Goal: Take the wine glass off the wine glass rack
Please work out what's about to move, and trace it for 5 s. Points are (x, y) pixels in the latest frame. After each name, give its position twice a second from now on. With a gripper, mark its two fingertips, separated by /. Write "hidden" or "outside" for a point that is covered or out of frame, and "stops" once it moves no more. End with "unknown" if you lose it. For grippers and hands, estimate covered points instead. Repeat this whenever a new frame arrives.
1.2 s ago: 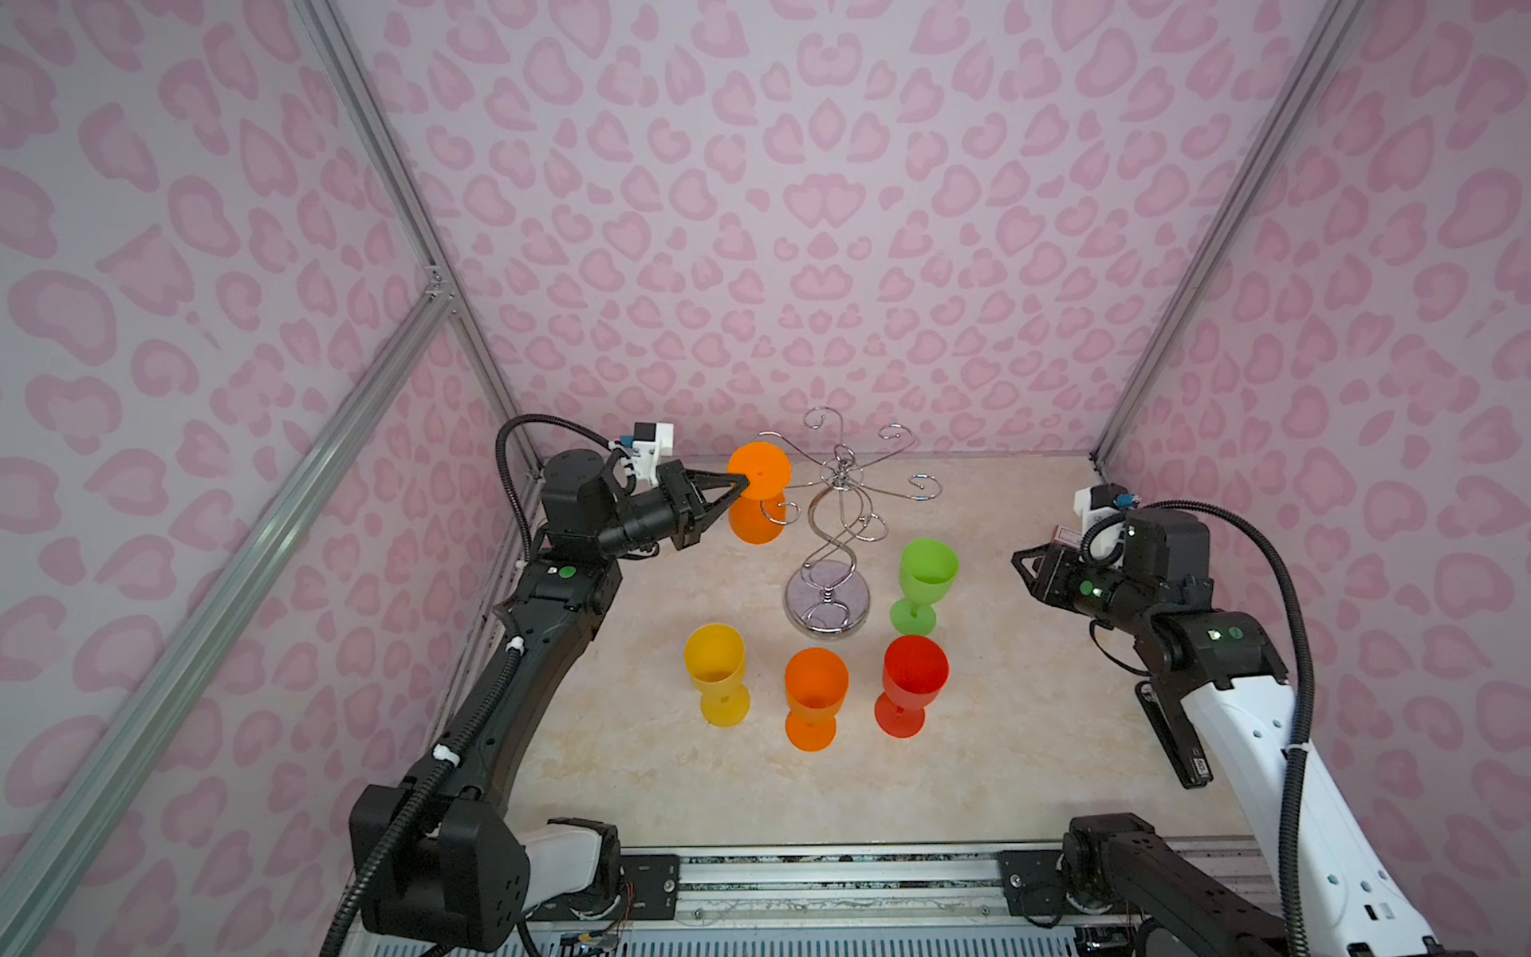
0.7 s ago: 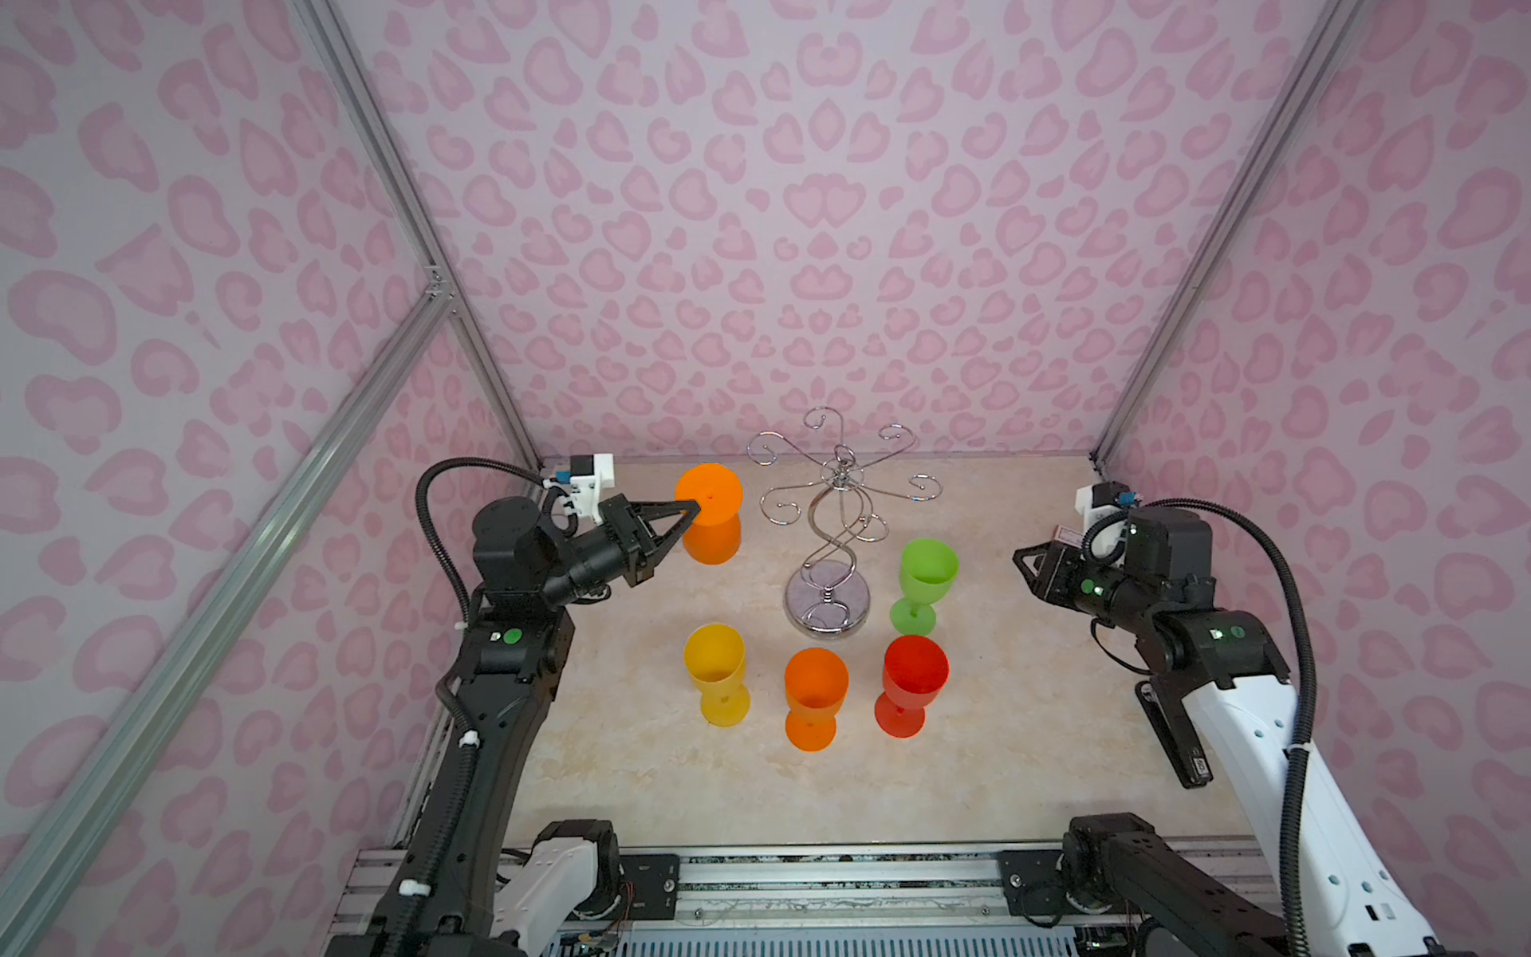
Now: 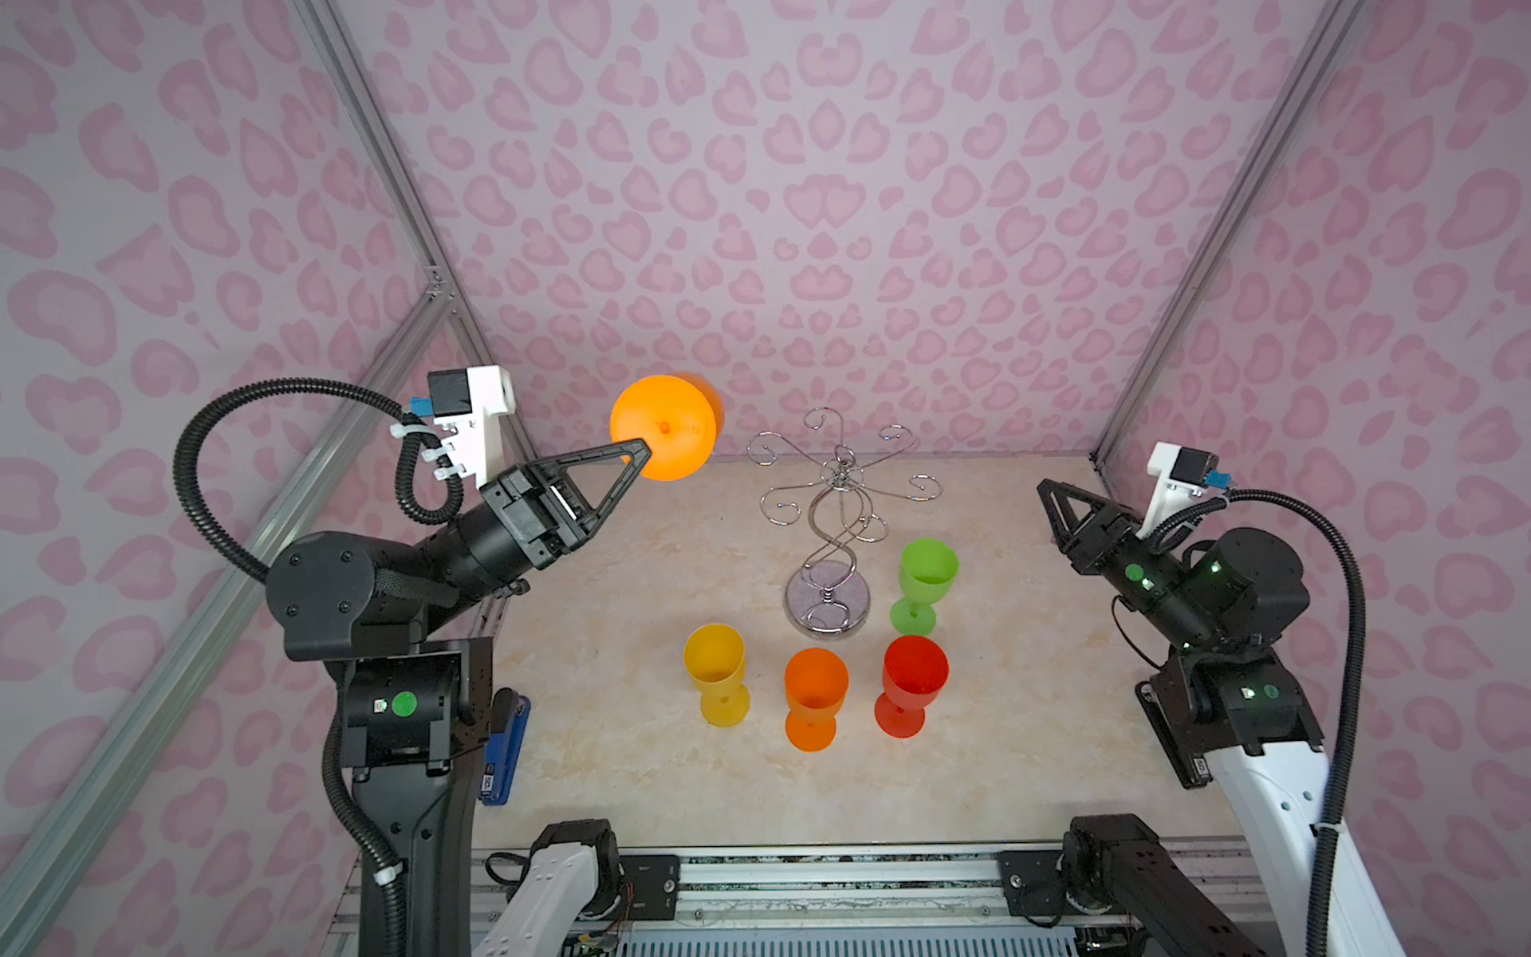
orange plastic wine glass: (672, 421) (822, 404) (888, 400) (911, 408) (925, 413) (939, 412) (1010, 382) (1085, 403) (1061, 557) (1011, 547) (987, 543)
robot's left gripper: (649, 444)/(649, 444) (773, 430)/(771, 430) (816, 424)/(813, 424) (841, 428)/(838, 427) (844, 420)/(841, 419) (852, 408)/(840, 403) (870, 427)/(845, 417) (890, 454)/(866, 453) (881, 460)/(879, 466) (823, 485)/(848, 502) (804, 505)/(831, 523)
robot's right gripper: (1041, 481)/(1054, 485) (995, 432)/(987, 425) (1004, 429)/(976, 415) (996, 438)/(972, 420) (983, 432)/(976, 425) (999, 440)/(998, 439) (1055, 410)/(1054, 409) (1127, 422)/(1128, 422) (1059, 545)/(1060, 545) (994, 521)/(995, 521) (960, 515)/(961, 515)

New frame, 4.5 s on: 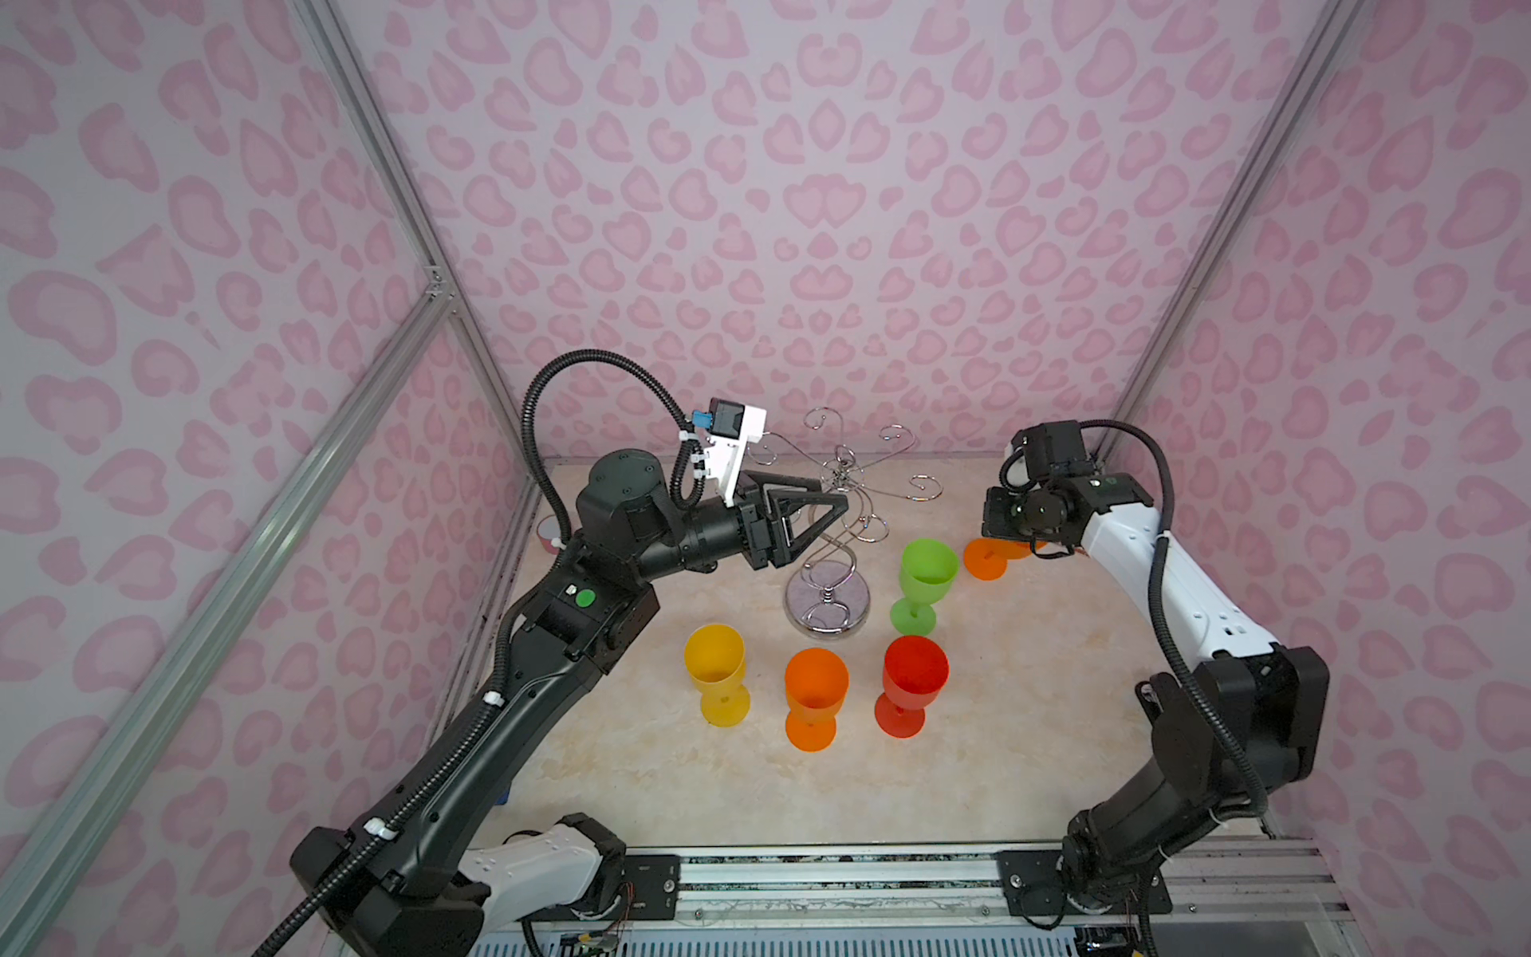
orange plastic wine glass: (1007, 545) (986, 543) (968, 541) stops
robot's left gripper: (820, 488)/(845, 504) (804, 505)/(830, 523) (802, 507)/(828, 526) (788, 509)/(818, 527) (659, 502)/(707, 508) (582, 554)/(628, 543) (590, 573)/(632, 562) (588, 577)/(630, 570) (577, 590)/(623, 580) stops
robot's right gripper: (993, 519)/(993, 519) (958, 516)/(959, 516) (950, 511)/(960, 511) (959, 486)/(982, 487) (1059, 499)/(1086, 504) (1073, 563)/(1098, 571) (1072, 574)/(1096, 582) (1066, 581)/(1090, 589) (1042, 587)/(1067, 592) (1022, 579)/(1085, 591) (1023, 579)/(1086, 592)

